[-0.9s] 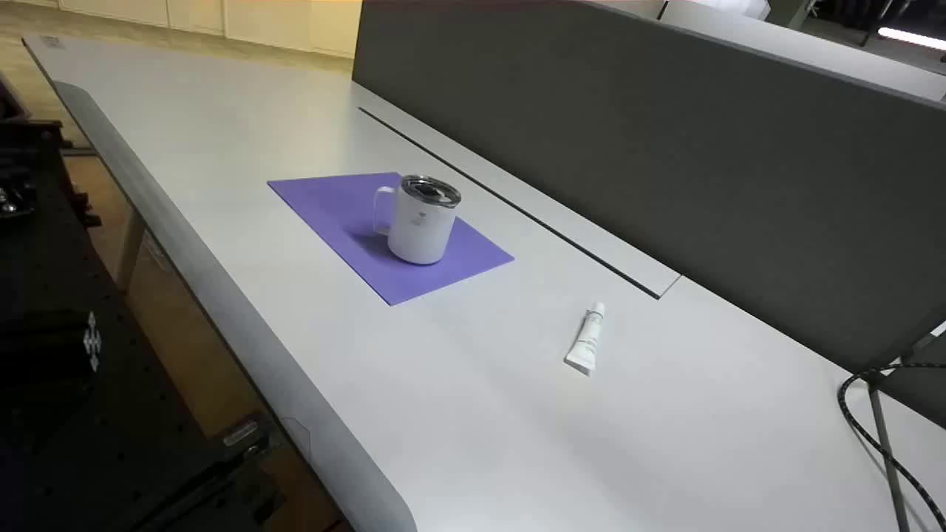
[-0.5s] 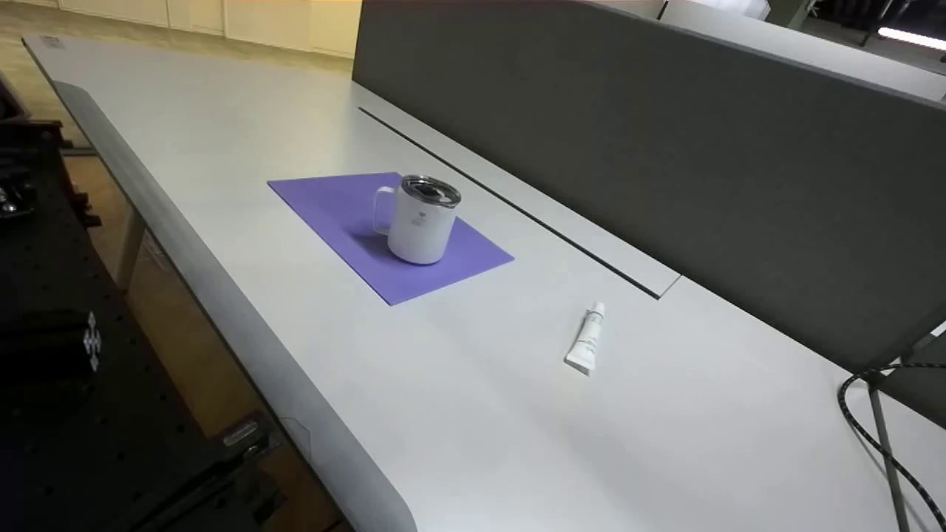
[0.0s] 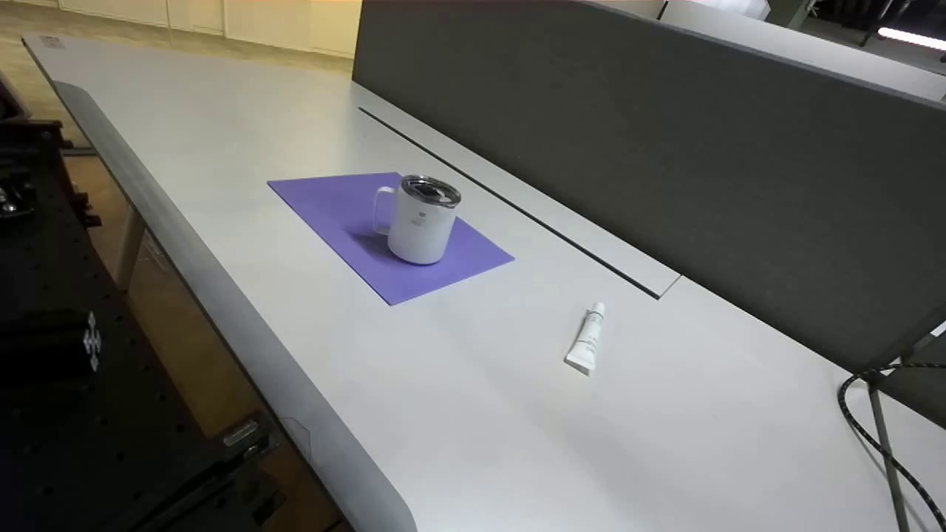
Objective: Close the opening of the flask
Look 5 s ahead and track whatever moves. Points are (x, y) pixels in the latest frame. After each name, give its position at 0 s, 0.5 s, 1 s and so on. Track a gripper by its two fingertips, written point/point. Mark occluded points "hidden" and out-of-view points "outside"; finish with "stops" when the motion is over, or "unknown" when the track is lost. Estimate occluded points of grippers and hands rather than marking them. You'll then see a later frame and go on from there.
black robot gripper: outside outside outside (532, 43)/(537, 47) (529, 51)/(533, 55) (511, 77)/(516, 80) (467, 129)/(471, 132) (437, 164)/(440, 167) (433, 184)/(436, 187) stops

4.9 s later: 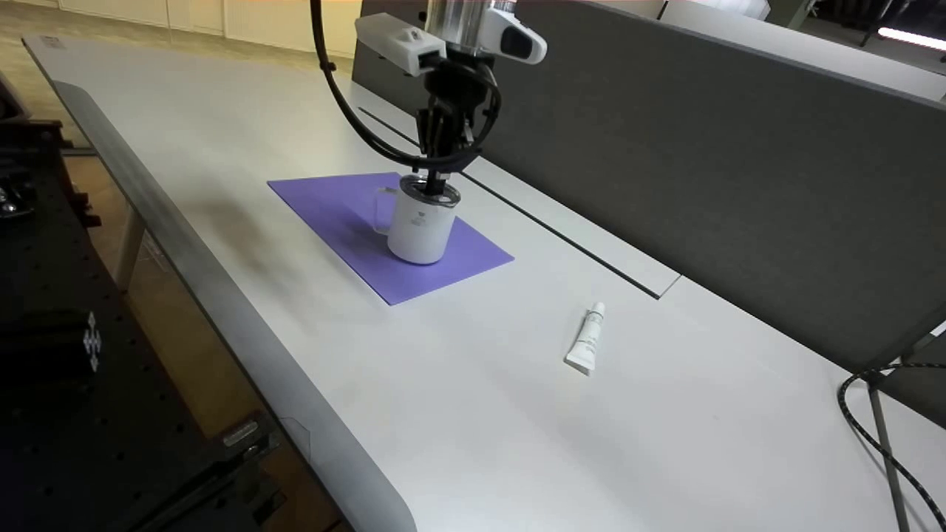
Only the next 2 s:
black robot gripper: (430, 191)/(435, 194) (431, 188)/(436, 191) (432, 185)/(437, 188) (436, 172)/(443, 177) (451, 118)/(467, 131)

